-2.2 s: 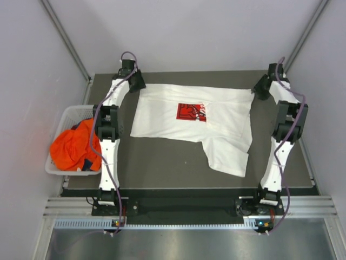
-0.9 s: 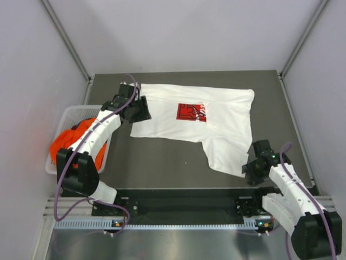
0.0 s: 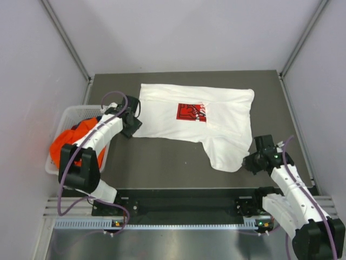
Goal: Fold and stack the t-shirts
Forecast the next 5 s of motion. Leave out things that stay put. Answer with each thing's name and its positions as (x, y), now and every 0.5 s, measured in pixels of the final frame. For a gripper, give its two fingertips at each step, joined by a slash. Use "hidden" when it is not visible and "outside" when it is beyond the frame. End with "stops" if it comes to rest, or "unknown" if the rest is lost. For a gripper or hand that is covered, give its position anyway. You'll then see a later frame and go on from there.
white t-shirt with red print: (201, 119) (201, 119) (201, 119) (201, 118) (201, 118) (201, 118) (201, 118) (200, 112) (199, 109) (198, 107) (198, 105)
robot's left gripper: (131, 136)/(137, 129) (132, 140)/(136, 134) (133, 138)/(136, 132) (132, 135)/(132, 135) (131, 136)/(133, 133) (130, 139)/(133, 133) (132, 136)/(132, 136) (132, 118)/(132, 118) (134, 109)/(134, 109) (135, 107)/(135, 107) (135, 102)/(135, 102)
robot's right gripper: (244, 164)/(244, 164) (242, 164)/(242, 164) (243, 162)/(243, 162) (247, 158)/(247, 158) (249, 160)/(249, 160) (249, 159)/(249, 159) (254, 156)/(254, 156) (257, 134)/(257, 134) (261, 112)/(261, 112) (254, 104)/(254, 104) (261, 96)/(261, 97)

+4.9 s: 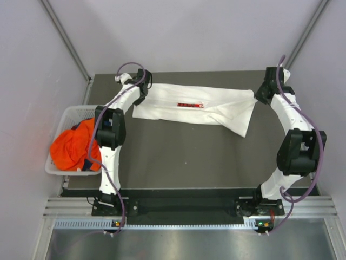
robot's left gripper: (135, 103)/(135, 103) (137, 101)/(137, 101) (136, 100)/(138, 97) (131, 97)/(139, 92) (137, 114)/(145, 111) (138, 118)/(147, 115) (136, 119)/(143, 116) (138, 115)/(140, 114) (139, 113)/(139, 113) (137, 114)/(137, 114) (136, 115)/(136, 115)
robot's right gripper: (260, 99)/(260, 99) (257, 96)/(257, 96) (253, 96)/(253, 96) (250, 90)/(253, 92) (251, 112)/(258, 116) (240, 134)/(248, 137) (240, 130)/(248, 130) (246, 127)/(247, 127) (248, 124)/(248, 124) (248, 130)/(249, 129) (241, 131)/(249, 135)

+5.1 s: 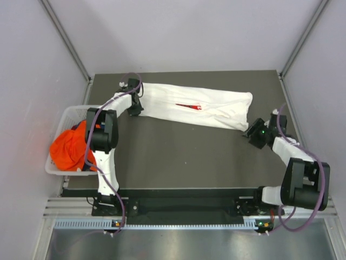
robot's left gripper: (136, 116)/(136, 116) (136, 116)/(136, 116) (136, 117)/(136, 117) (135, 116)/(135, 116) (135, 117)/(135, 117) (135, 116)/(135, 116) (135, 115)/(135, 115) (133, 114)/(133, 114) (128, 115)/(133, 114) (138, 109)/(145, 107) (131, 120)/(138, 118)
robot's right gripper: (242, 134)/(249, 141) (243, 137)/(244, 142) (253, 121)/(256, 124) (252, 128)/(256, 137) (248, 128)/(246, 140) (248, 118)/(243, 128) (247, 122)/(244, 129) (258, 125)/(258, 126) (250, 124)/(256, 130) (241, 120)/(248, 124) (245, 133)/(245, 133)

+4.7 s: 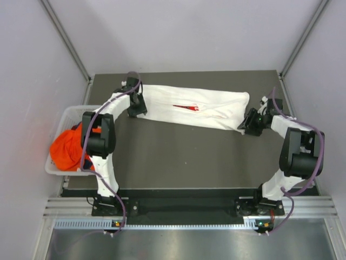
white t-shirt with red print: (191, 108) (192, 108) (194, 114) (194, 118) stops
robot's left gripper: (137, 117)/(144, 114) (133, 118)/(133, 118) (133, 123)/(133, 123) (129, 124)/(135, 122) (137, 119)/(143, 118) (132, 122)/(137, 120) (131, 122)/(137, 120) (130, 122)/(135, 120) (130, 122)/(135, 120) (129, 123)/(134, 121) (126, 122)/(132, 121)
robot's right gripper: (239, 128)/(245, 132) (246, 134)/(246, 134) (250, 142)/(251, 142) (254, 144)/(259, 148) (232, 128)/(236, 132) (228, 124)/(232, 128) (227, 125)/(230, 129) (227, 118)/(227, 118) (222, 109)/(222, 109) (217, 104)/(217, 104) (216, 102)/(220, 105)

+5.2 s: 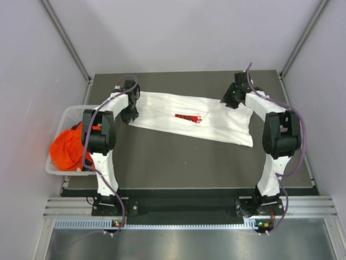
robot's left gripper: (127, 122)/(132, 121) (131, 122)/(137, 120) (130, 122)/(136, 120) (130, 122)/(136, 120) (129, 122)/(134, 120) (127, 122)/(133, 120) (126, 122)/(131, 119) (125, 120)/(131, 118) (134, 114)/(140, 112) (135, 120)/(141, 118) (135, 120)/(141, 118)
robot's right gripper: (221, 102)/(226, 105) (217, 103)/(222, 105) (215, 102)/(220, 105) (213, 104)/(215, 105) (217, 103)/(217, 103) (218, 99)/(218, 99) (216, 95)/(216, 95) (213, 93)/(217, 95) (234, 101)/(239, 102) (236, 107)/(241, 108) (241, 106)/(241, 106)

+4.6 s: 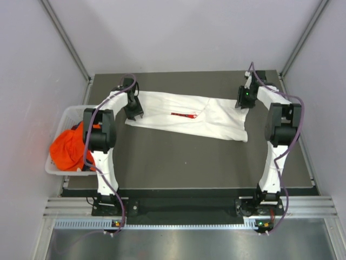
robot's left gripper: (135, 120)/(141, 118) (135, 120)/(140, 118) (135, 120)/(140, 118) (135, 120)/(140, 118) (135, 120)/(140, 117) (134, 113)/(140, 110) (129, 125)/(135, 122) (132, 117)/(139, 115) (163, 123)/(170, 121) (158, 126)/(164, 123) (158, 125)/(163, 122)
robot's right gripper: (236, 107)/(241, 108) (242, 106)/(242, 106) (239, 105)/(242, 106) (244, 104)/(244, 104) (244, 99)/(246, 100) (230, 106)/(234, 107) (234, 127)/(237, 129) (240, 121)/(245, 126) (235, 140)/(241, 148) (235, 136)/(239, 145) (240, 136)/(242, 143)

